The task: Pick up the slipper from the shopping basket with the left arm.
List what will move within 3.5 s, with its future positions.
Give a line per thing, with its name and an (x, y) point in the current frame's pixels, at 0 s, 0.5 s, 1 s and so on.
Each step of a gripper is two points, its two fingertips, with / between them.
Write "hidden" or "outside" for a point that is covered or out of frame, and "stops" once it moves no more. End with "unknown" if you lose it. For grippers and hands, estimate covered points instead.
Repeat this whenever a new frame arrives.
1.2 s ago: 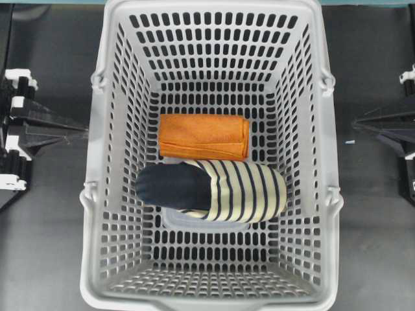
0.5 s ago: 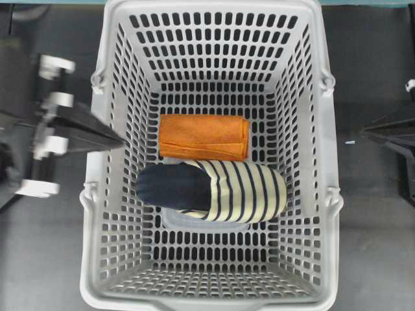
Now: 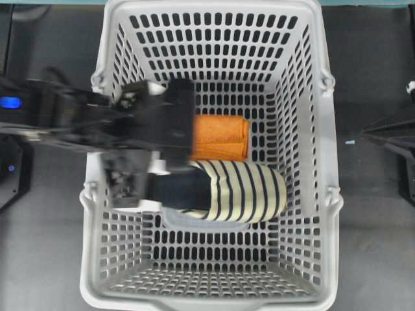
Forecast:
striped slipper with navy insole: (211, 190) (211, 190) (211, 190) (213, 188) (217, 184) (221, 179) (216, 171) (204, 170)
robot's left gripper: (195, 161)/(195, 166) (230, 158)/(225, 206) (232, 171)/(230, 220) (229, 184)/(228, 212) (233, 188)/(233, 196) (242, 167)/(241, 176) (232, 158)/(232, 167) (225, 159)/(225, 168)

